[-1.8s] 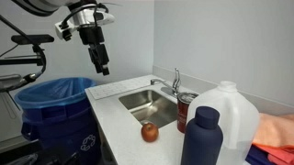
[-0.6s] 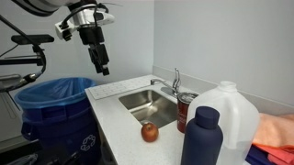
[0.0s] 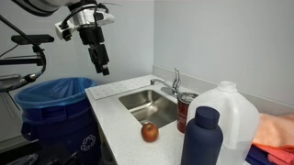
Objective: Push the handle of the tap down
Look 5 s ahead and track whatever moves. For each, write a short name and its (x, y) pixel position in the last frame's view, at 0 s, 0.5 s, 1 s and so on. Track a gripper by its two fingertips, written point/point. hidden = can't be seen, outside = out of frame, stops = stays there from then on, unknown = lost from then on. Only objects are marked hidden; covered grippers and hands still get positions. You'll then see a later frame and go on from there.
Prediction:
gripper: (107, 74)/(101, 72) (107, 74)/(101, 73) (107, 74)/(102, 72) (107, 74)/(102, 72) (108, 74)/(102, 72) (97, 57)/(92, 57) (98, 56)/(92, 56) (113, 52)/(106, 55) (139, 47)/(131, 50) (140, 49)/(132, 51) (152, 43)/(142, 43)

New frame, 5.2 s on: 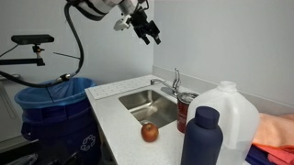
gripper: (159, 43)/(149, 43) (170, 58)/(159, 57) (172, 59)/(162, 58) (177, 59)/(167, 57) (178, 65)/(169, 61) (176, 69)/(168, 65) (172, 75)/(164, 70) (170, 77)/(163, 72) (169, 78)/(162, 72) (175, 72)/(167, 67) (177, 60)/(168, 56)

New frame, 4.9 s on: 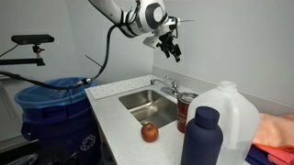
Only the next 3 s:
gripper: (178, 61)/(169, 57) (163, 54)/(154, 51) (149, 51)/(140, 48) (144, 50)/(136, 47) stops

